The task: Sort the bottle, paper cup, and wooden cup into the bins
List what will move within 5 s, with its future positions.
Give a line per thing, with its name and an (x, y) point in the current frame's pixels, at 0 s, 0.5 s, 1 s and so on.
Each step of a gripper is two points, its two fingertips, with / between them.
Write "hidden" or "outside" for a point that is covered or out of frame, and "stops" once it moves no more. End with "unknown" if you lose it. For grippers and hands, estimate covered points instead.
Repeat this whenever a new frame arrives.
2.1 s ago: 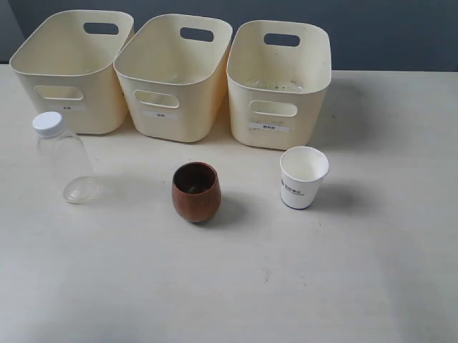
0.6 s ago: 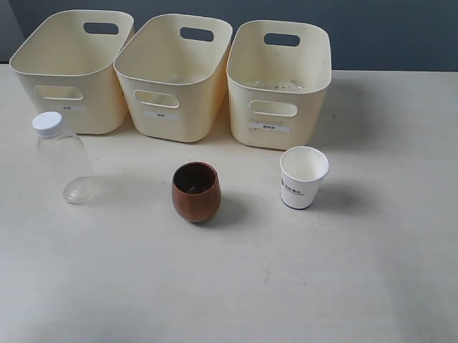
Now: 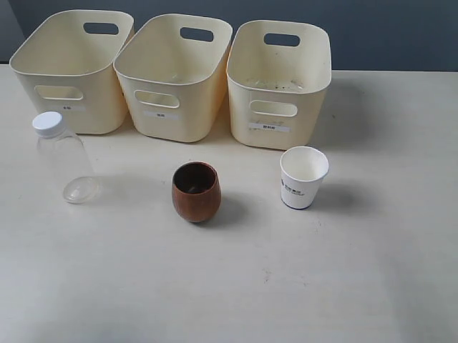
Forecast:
white paper cup: (303, 177) (303, 177) (303, 177) (303, 177) (303, 177) (303, 177) (303, 177) (303, 177) (303, 177) (304, 173) (304, 155)
black robot gripper: outside outside outside outside outside outside (327, 121)/(316, 100) (296, 171)/(299, 151) (286, 182)/(303, 171) (282, 188)/(302, 175) (284, 178)/(294, 167)

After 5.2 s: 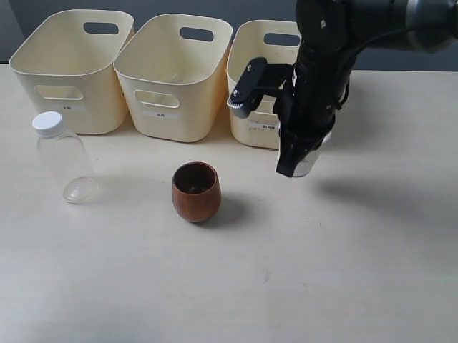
white paper cup: (305, 147) (278, 64) (231, 6) (203, 32) (183, 56) (198, 69) (197, 80) (197, 97) (197, 97) hidden hidden
black robot gripper: (285, 174)/(291, 164) (274, 111)/(278, 101) (225, 65)/(230, 57) (193, 84)/(199, 74) (170, 101)/(176, 89) (182, 109)/(188, 95) (182, 108)/(186, 88) (174, 91)/(176, 61) (151, 88)/(170, 60) (162, 143)/(188, 121) (178, 176)/(200, 155)

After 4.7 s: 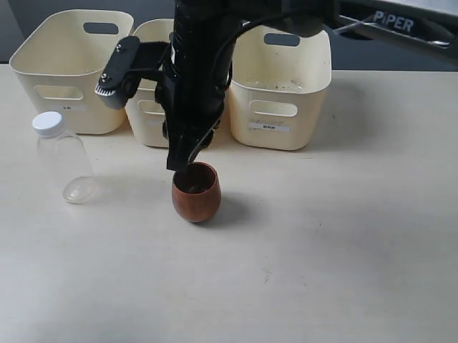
brown wooden cup: (196, 191) (197, 191) (198, 191) (199, 189) (200, 186) (200, 164) hidden hidden hidden (89, 60) (75, 83)
black robot gripper: (176, 169)/(198, 149) (179, 180)/(201, 160) (181, 190)/(203, 171) (183, 201)/(202, 183) (184, 213)/(196, 196) (172, 184)/(179, 168) (101, 94)/(109, 82) (76, 70)/(84, 58) (81, 91)/(89, 76) (86, 107)/(92, 87) (84, 101)/(85, 70)

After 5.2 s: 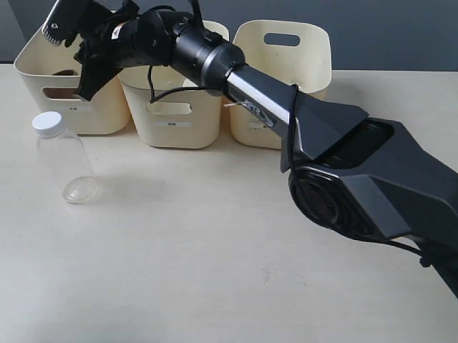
clear plastic bottle with white cap: (66, 159) (66, 159) (66, 159) (66, 159) (66, 159) (66, 158) (68, 157) (79, 130) (130, 24) (185, 14) (228, 8)
black robot gripper: (83, 99)/(82, 63) (57, 68)/(67, 37) (60, 97)/(84, 77) (53, 116)/(88, 107) (42, 128)/(77, 123) (43, 139)/(74, 136) (44, 138)/(69, 142) (51, 111)/(70, 119) (79, 6)/(94, 14) outside outside

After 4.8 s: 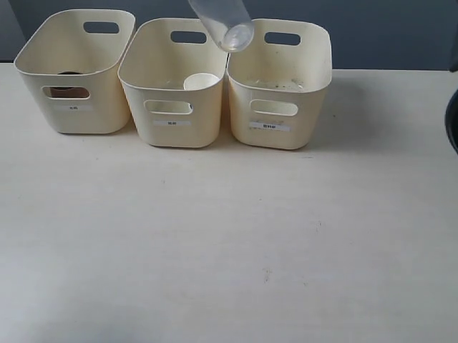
clear plastic bottle with white cap: (218, 7) (244, 9) (286, 18) (309, 23) (284, 30) (276, 59) (275, 66) (274, 75) (275, 81) (272, 85) (268, 88)
black robot gripper: outside outside (251, 2)/(267, 0) (285, 8)/(295, 2) (273, 27)/(270, 7) (260, 63)/(263, 42) (260, 61)/(267, 43) (261, 70)/(268, 52) (262, 75)/(270, 58) (262, 75)/(271, 55) (262, 73)/(272, 47)

